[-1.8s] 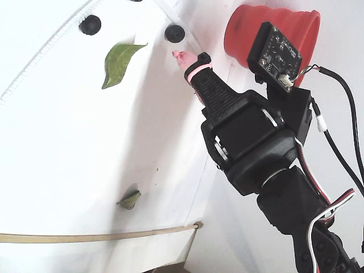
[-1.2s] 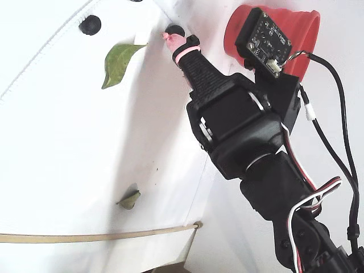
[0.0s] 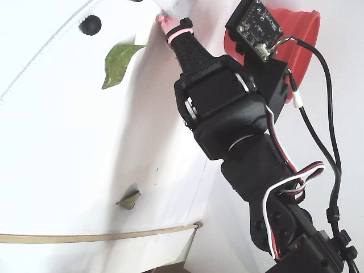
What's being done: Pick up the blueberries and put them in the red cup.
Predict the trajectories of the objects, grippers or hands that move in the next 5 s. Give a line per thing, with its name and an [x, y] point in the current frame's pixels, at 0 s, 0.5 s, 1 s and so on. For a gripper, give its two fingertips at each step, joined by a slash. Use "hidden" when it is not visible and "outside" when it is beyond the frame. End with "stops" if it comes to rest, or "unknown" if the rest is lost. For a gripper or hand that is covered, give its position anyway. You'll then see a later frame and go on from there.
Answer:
black gripper with pink tips: [160, 18]/[170, 36] [159, 18]/[169, 34] [163, 18]/[169, 32] [169, 23]/[175, 35] [177, 31]/[184, 43] [207, 34]/[214, 48] [233, 42]/[239, 56] [263, 48]/[268, 64] [292, 53]/[296, 71] [321, 58]/[322, 77] [333, 60]/[334, 80]

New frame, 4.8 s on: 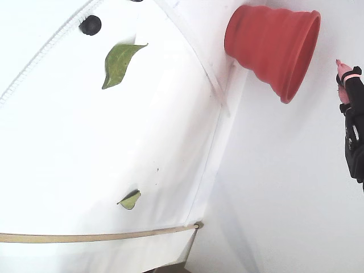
large green leaf: [119, 64] [119, 64] [119, 64] [119, 64] [119, 64] [119, 64] [119, 64] [119, 64] [119, 64] [116, 73] [116, 73]
black gripper with pink tips: [338, 61]/[338, 80] [325, 58]/[327, 79] [313, 54]/[316, 78] [305, 50]/[308, 76] [286, 45]/[291, 72] [248, 36]/[257, 68] [221, 17]/[234, 57] [183, 6]/[201, 45] [142, 7]/[161, 45] [106, 14]/[125, 49] [111, 0]/[129, 27]

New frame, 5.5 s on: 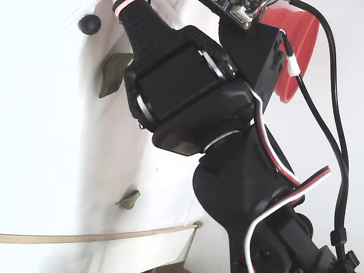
dark blueberry: [90, 25] [90, 24] [91, 22] [91, 34] stops
black gripper with pink tips: [104, 0]/[121, 18] [106, 0]/[122, 5] [109, 0]/[122, 0] [111, 0]/[121, 0] [112, 0]/[121, 0] [135, 0]/[145, 0] [175, 0]/[184, 14] [216, 5]/[224, 27] [242, 19]/[248, 42] [268, 34]/[273, 57] [294, 45]/[297, 67]

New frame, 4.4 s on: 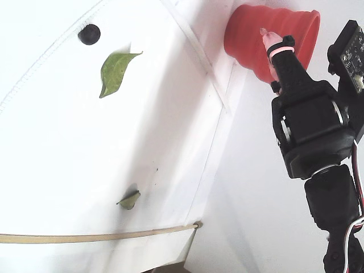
black gripper with pink tips: [263, 31]/[268, 55] [289, 42]/[292, 65] [315, 54]/[317, 75] [325, 59]/[326, 82] [324, 60]/[325, 86] [321, 57]/[322, 84] [312, 52]/[314, 80] [292, 51]/[297, 81] [260, 53]/[269, 86] [223, 52]/[238, 89] [189, 47]/[212, 89]

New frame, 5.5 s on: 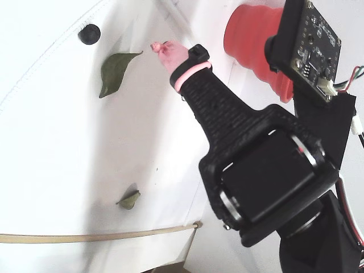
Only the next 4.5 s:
dark blueberry: [89, 35] [89, 35] [89, 35] [89, 35] [89, 35] hidden hidden hidden hidden [83, 51]
black gripper with pink tips: [155, 47]/[182, 92] [113, 55]/[149, 85] [71, 63]/[117, 77] [70, 43]/[117, 57] [66, 32]/[112, 48] [62, 26]/[107, 42] [64, 25]/[106, 39] [67, 27]/[107, 39] [76, 28]/[115, 40] [85, 37]/[128, 50]

